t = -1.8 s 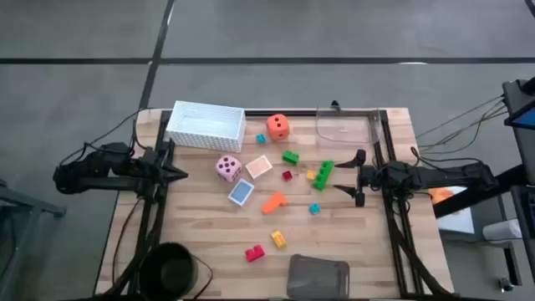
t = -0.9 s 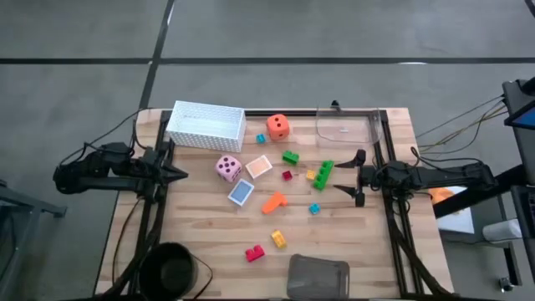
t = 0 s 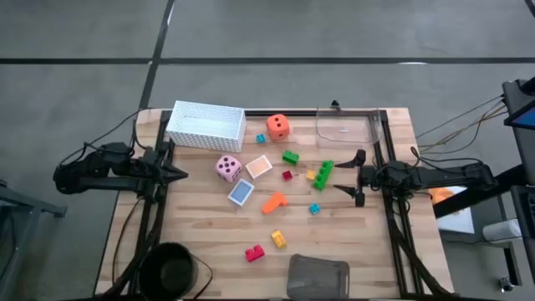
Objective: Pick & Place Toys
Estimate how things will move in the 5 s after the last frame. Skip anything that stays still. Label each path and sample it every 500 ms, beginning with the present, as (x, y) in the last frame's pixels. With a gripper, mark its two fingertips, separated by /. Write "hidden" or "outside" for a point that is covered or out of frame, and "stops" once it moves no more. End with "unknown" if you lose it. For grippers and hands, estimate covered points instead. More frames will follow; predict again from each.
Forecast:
robot's left gripper: (189, 174)/(189, 175) (189, 174)/(189, 175) (189, 174)/(189, 174) (189, 173)/(189, 174) (188, 170)/(188, 170) (207, 166)/(207, 166) (218, 166)/(218, 166) (221, 171)/(222, 172) (225, 159)/(229, 173) stops
robot's right gripper: (333, 186)/(334, 168) (333, 186)/(334, 168) (333, 186)/(334, 168) (333, 186)/(334, 168) (333, 186)/(334, 168) (337, 175)/(338, 158) (334, 175)/(335, 159) (327, 178)/(330, 162) (317, 181)/(321, 164) (319, 189)/(318, 172) (327, 189)/(322, 173)

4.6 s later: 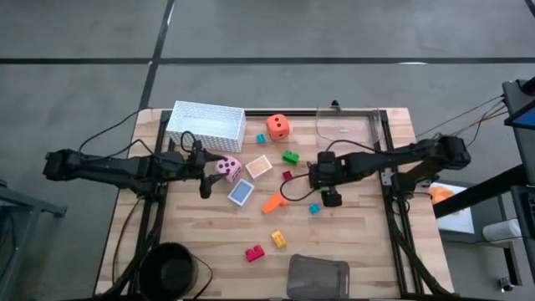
long green toy brick: hidden hidden (323, 176) (321, 178) (327, 180) (310, 182) (291, 176) (277, 172) (272, 175) (266, 178) (265, 179)
robot's left gripper: (225, 158)/(229, 173) (226, 160)/(230, 175) (226, 159)/(230, 175) (226, 159)/(230, 175) (226, 159)/(230, 175) (227, 157)/(231, 173) (226, 155)/(230, 171) (241, 159)/(243, 175) (257, 163)/(259, 180) (274, 171)/(273, 188) (273, 176)/(272, 184)
robot's right gripper: (321, 191)/(318, 174) (327, 186)/(322, 170) (327, 184)/(321, 169) (325, 179)/(323, 174) (329, 179)/(329, 178) (308, 184)/(308, 183) (288, 172)/(288, 172) (265, 171)/(265, 171) (262, 174)/(262, 174) (262, 178)/(262, 178) (263, 180)/(263, 180)

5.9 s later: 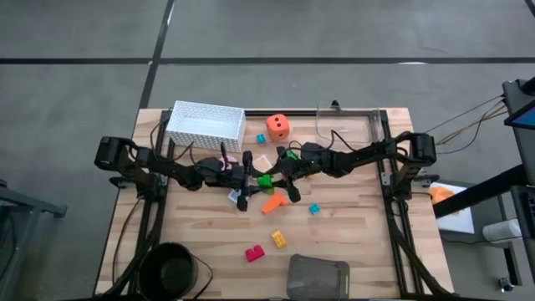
long green toy brick: (266, 182) (258, 183) (249, 175) (242, 150) (231, 125) (225, 120) (224, 121) (224, 121) (224, 124) (225, 126) (230, 130)
robot's left gripper: (273, 180)/(272, 188) (265, 179)/(264, 188) (254, 170)/(255, 178) (248, 140)/(250, 147) (233, 114)/(238, 120) (226, 113)/(231, 118) (226, 113)/(231, 118) (226, 114)/(231, 118) (226, 116)/(231, 121) stops
robot's right gripper: (264, 184)/(263, 175) (270, 190)/(266, 174) (296, 189)/(292, 172) (317, 189)/(313, 171) stops

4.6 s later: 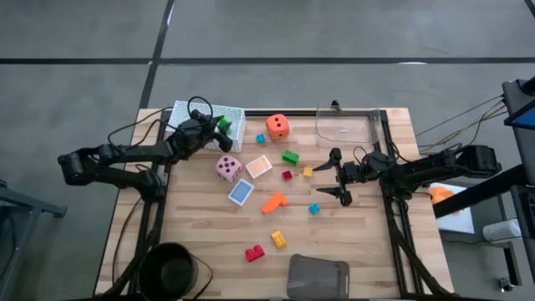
short green toy brick: (290, 157) (290, 157) (290, 157) (290, 157) (290, 157) (290, 158) (290, 159) (289, 159) (281, 166) (267, 177) (261, 181)
robot's left gripper: (225, 117)/(232, 123) (229, 116)/(235, 123) (244, 132)/(247, 141) (252, 161)/(253, 172) (252, 175)/(251, 186) (250, 174)/(250, 185) (250, 173)/(250, 184) (250, 173)/(250, 183) (250, 173)/(251, 183) (255, 174)/(255, 185) (261, 177)/(261, 188)
robot's right gripper: (316, 189)/(312, 171) (316, 189)/(312, 171) (315, 187)/(312, 170) (306, 184)/(305, 167) (287, 171)/(289, 156) (291, 164)/(294, 151) (291, 162)/(294, 151) (293, 159)/(293, 159) (277, 163)/(277, 163) (262, 183)/(262, 182) (259, 181)/(259, 181)

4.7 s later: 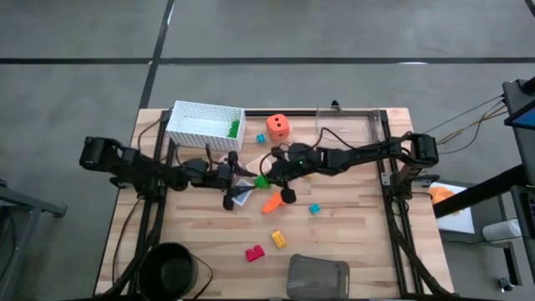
short green toy brick: (262, 181) (261, 181) (260, 181) (260, 182) (255, 183) (244, 165) (230, 136) (222, 122) (222, 125) hidden hidden
robot's left gripper: (258, 177)/(258, 188) (265, 177)/(265, 188) (267, 178)/(267, 186) (268, 181)/(267, 189) (265, 182)/(264, 190) (250, 167)/(251, 175) (232, 123)/(236, 128) (224, 118)/(229, 122) (220, 117)/(231, 126) (236, 126)/(242, 139) (246, 152)/(248, 168)
robot's right gripper: (260, 182)/(260, 182) (259, 181)/(259, 180) (259, 181)/(259, 181) (261, 182)/(260, 174) (266, 187)/(264, 169) (289, 189)/(287, 170) (304, 189)/(301, 170) (303, 190)/(301, 171) (303, 190)/(301, 171) (303, 188)/(301, 170) (299, 183)/(301, 166)

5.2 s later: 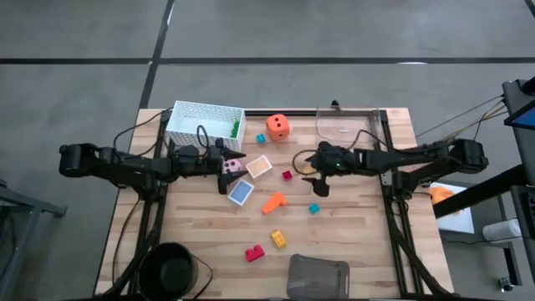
small yellow toy brick: (308, 171) (308, 171) (308, 171) (308, 171) (308, 171) (308, 170) (308, 170) hidden hidden hidden (282, 174)
robot's right gripper: (303, 178)/(306, 162) (309, 176)/(312, 161) (304, 180)/(307, 165) (307, 173)/(307, 169) (307, 171)/(307, 171) (308, 172)/(308, 172) (309, 175)/(311, 164) (310, 177)/(312, 162) (309, 172)/(310, 167) (302, 172)/(302, 166) (274, 178)/(274, 171)

